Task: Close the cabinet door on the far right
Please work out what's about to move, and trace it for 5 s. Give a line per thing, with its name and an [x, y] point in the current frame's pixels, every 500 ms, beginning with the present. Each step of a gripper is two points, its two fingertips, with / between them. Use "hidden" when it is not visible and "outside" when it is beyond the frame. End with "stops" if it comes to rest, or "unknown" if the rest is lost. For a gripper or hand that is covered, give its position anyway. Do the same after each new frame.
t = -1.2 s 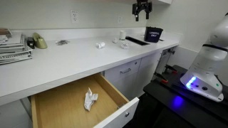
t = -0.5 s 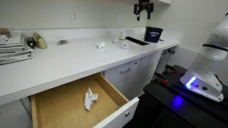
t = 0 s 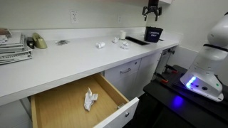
gripper: [155, 21]/[146, 21] [164, 27]/[155, 26] [176, 32]/[168, 30] [181, 31]/[172, 29] [182, 33]/[174, 31] [186, 40]/[178, 37] [189, 44]/[182, 42] [189, 44]/[183, 41] [193, 46]/[188, 45] [191, 45]/[191, 45] [189, 47]/[189, 47]

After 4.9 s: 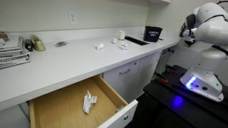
white cabinet door: [180, 66] [180, 66] [180, 66] [180, 66] [178, 67] [174, 68] [169, 67] [167, 66] [165, 65] stops
gripper: [189, 46]/[189, 46] [188, 48]/[188, 48] [190, 50]/[190, 50] [189, 52]/[189, 52] [186, 53]/[186, 53] [181, 52]/[181, 52] [178, 50]/[178, 50] [174, 50]/[174, 50] [172, 50]/[172, 50] [174, 46]/[174, 46] [186, 40]/[185, 40]

